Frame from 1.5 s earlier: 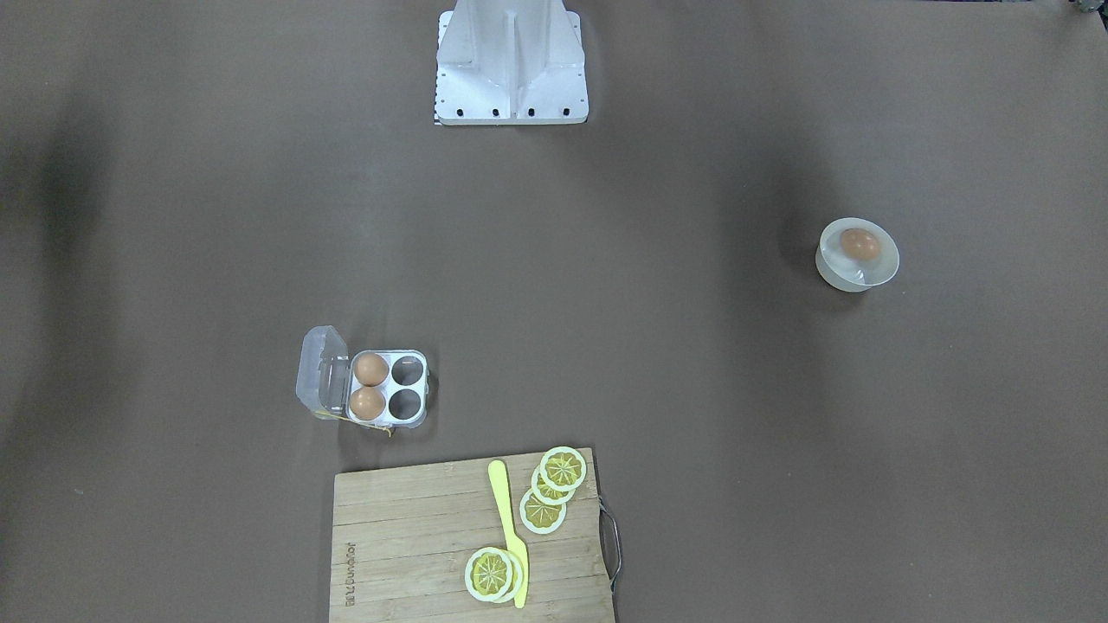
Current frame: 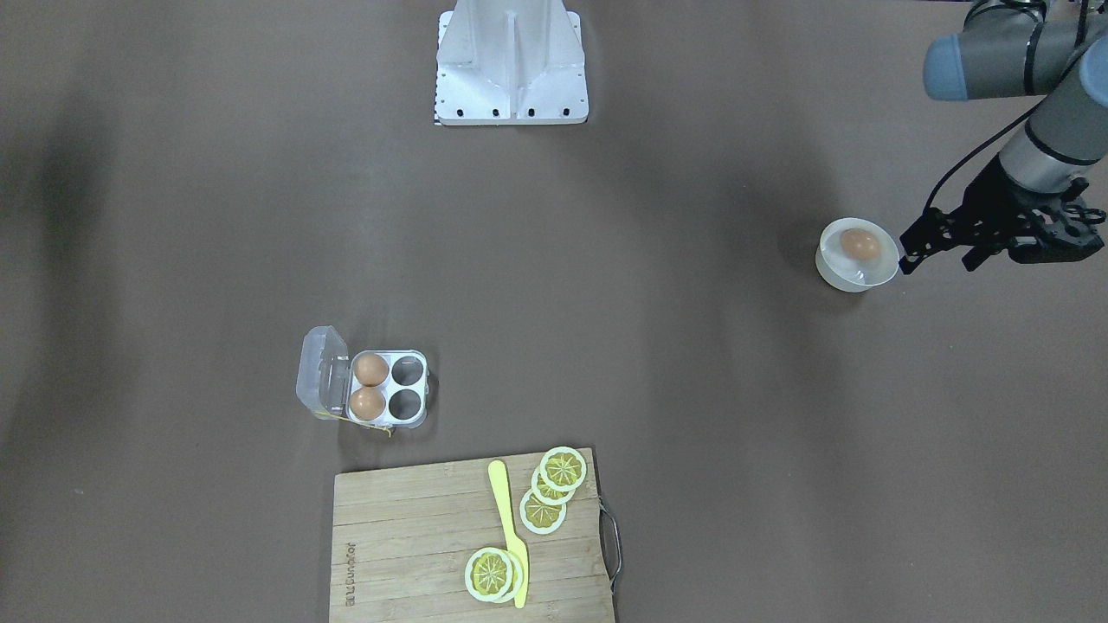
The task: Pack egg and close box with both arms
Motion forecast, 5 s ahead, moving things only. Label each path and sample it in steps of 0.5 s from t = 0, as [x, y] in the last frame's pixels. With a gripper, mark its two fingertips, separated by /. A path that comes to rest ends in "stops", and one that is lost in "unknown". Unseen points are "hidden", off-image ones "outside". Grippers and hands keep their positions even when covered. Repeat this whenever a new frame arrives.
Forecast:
robot's left gripper: [931, 266]/[875, 271] [920, 262]/[866, 269] [915, 255]/[864, 263] [895, 253]/[847, 260] [889, 251]/[843, 259] [894, 248]/[851, 261] [888, 249]/[848, 266] [874, 249]/[838, 267] [880, 242]/[845, 259] [881, 238]/[846, 255] [871, 237]/[837, 253]

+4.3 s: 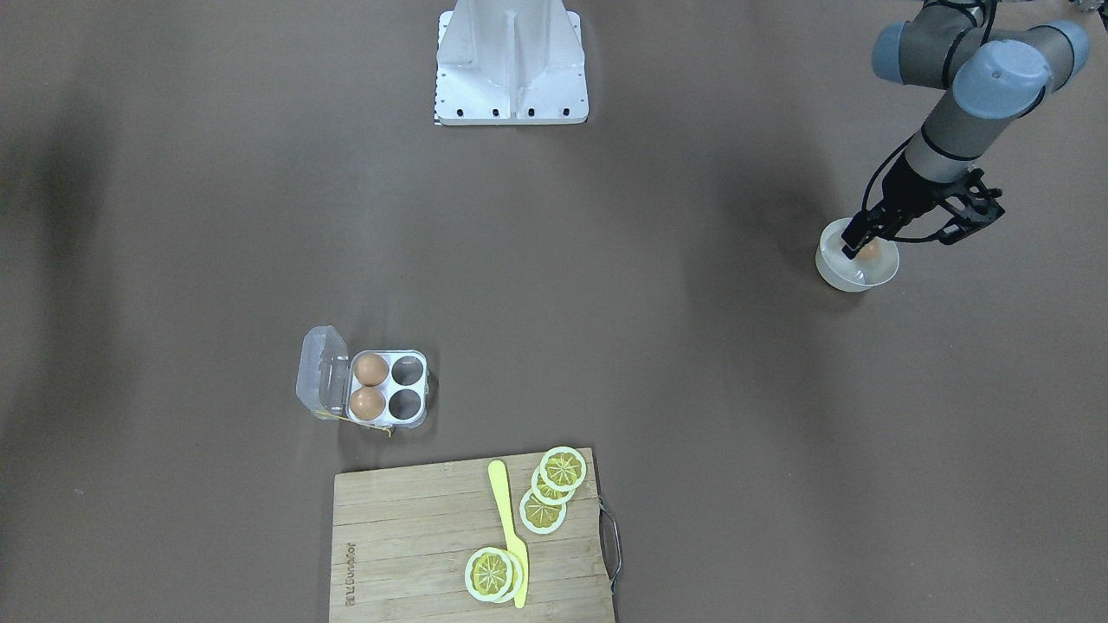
brown egg: [864, 251] [863, 250] [862, 249] [861, 247] [857, 248] [854, 249] [851, 245] [847, 240] [843, 236] [827, 254] [749, 276]
robot's left gripper: [882, 239]/[847, 255] [877, 238]/[842, 255] [867, 236]/[833, 252] [869, 240]/[836, 256] [865, 245]/[835, 259] [859, 246]/[835, 257] [849, 242]/[826, 252] [844, 240]/[822, 249] [842, 231]/[820, 239] [831, 246]/[808, 255] [758, 267]/[730, 278]

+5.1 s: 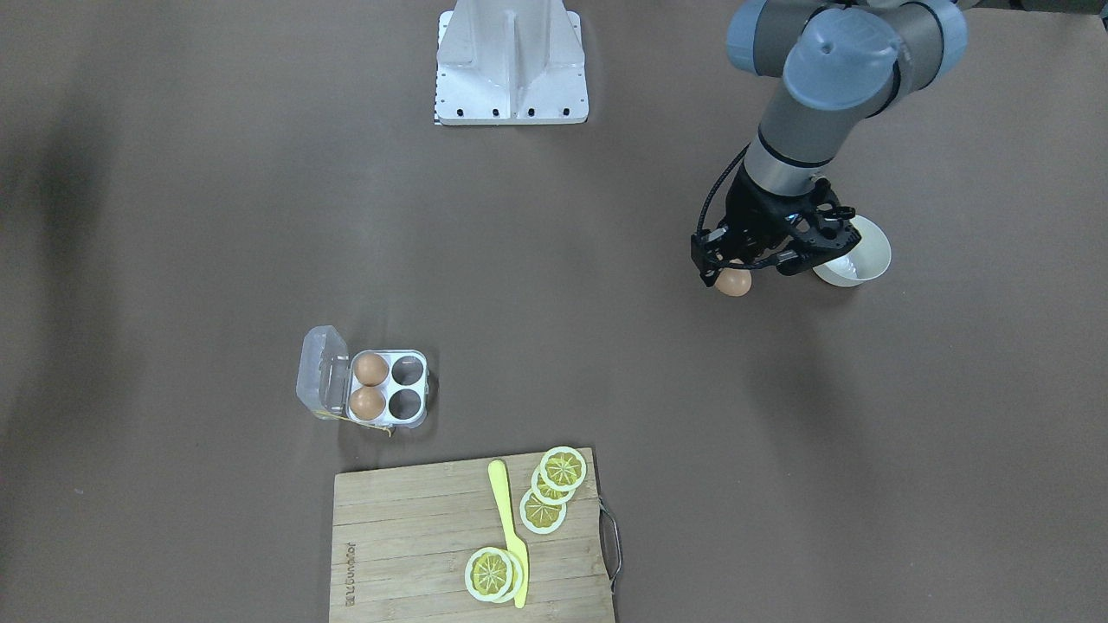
brown egg: [732, 280] [666, 280] [601, 303] [536, 328] [485, 348] [458, 357] [437, 358] [416, 359] [401, 361] stops
robot's left gripper: [740, 271]/[711, 281] [640, 282]/[608, 287] [561, 314]/[528, 314] [516, 336]/[482, 331] [499, 354]/[465, 344] [476, 360]/[444, 347] [444, 361]/[414, 347] [425, 365]/[396, 351] [424, 376]/[394, 363] [422, 377]/[392, 364] [414, 372]/[385, 359]

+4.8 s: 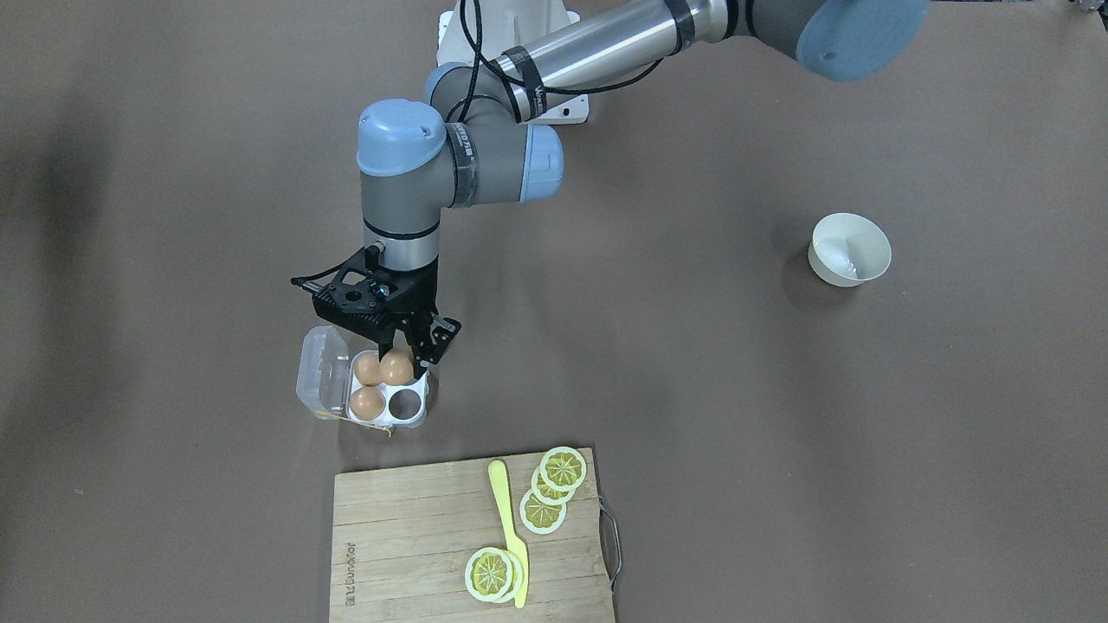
robot's left gripper: [419, 374]/[389, 361] [410, 367]/[380, 354] [415, 369]/[375, 351] [421, 370]/[367, 346] [506, 365]/[439, 338] [687, 363]/[611, 337] [885, 356]/[806, 343] [1031, 324]/[957, 315] outside/[1065, 294] outside/[1091, 280] outside/[1092, 275]
robot's right gripper: outside outside outside outside outside outside outside outside outside outside [9, 261]/outside

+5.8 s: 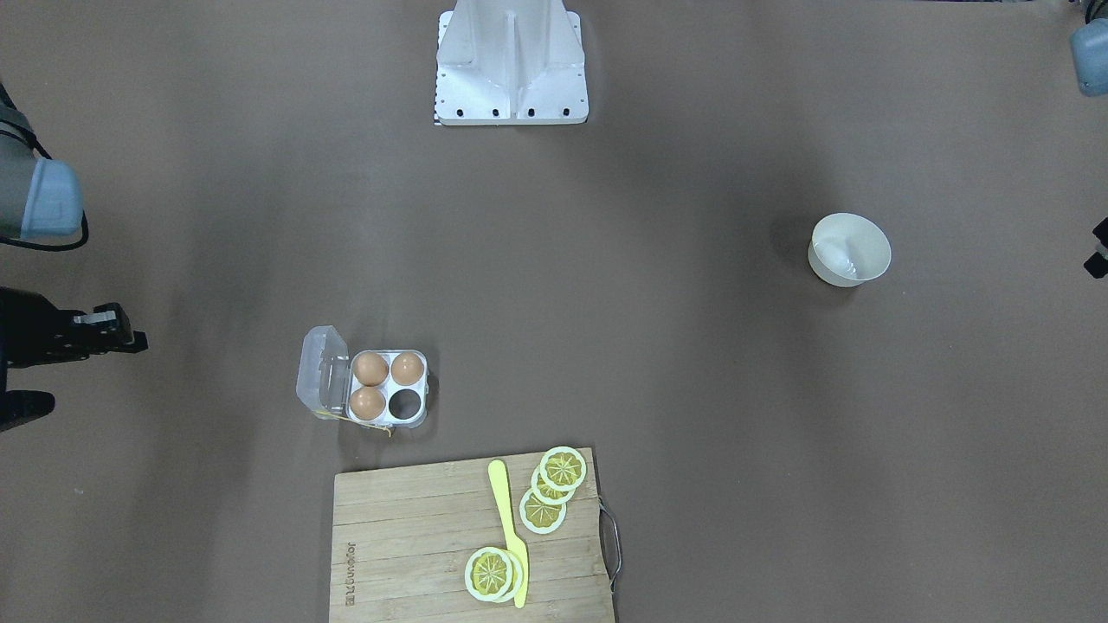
robot's left gripper: outside/[1092, 274] outside/[1092, 273] outside/[1097, 271] outside/[1098, 271] outside/[1098, 270] outside/[1098, 271] outside/[1096, 273] outside/[1095, 276] outside/[1095, 282] outside/[1095, 287] outside
robot's right gripper: [145, 340]/[139, 342] [230, 358]/[230, 358] [276, 372]/[276, 372] [316, 377]/[316, 377] [341, 382]/[341, 382] [292, 404]/[279, 408] [180, 407]/[113, 424] [33, 403]/outside outside outside outside

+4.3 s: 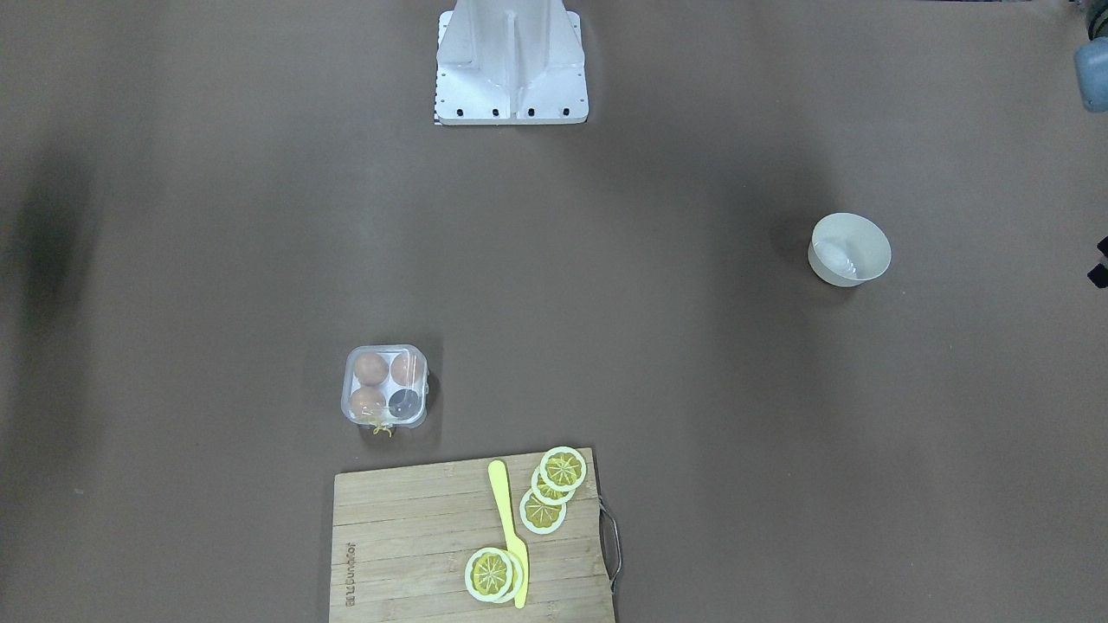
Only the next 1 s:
robot's left gripper: outside/[1095, 284] outside/[1098, 292] outside

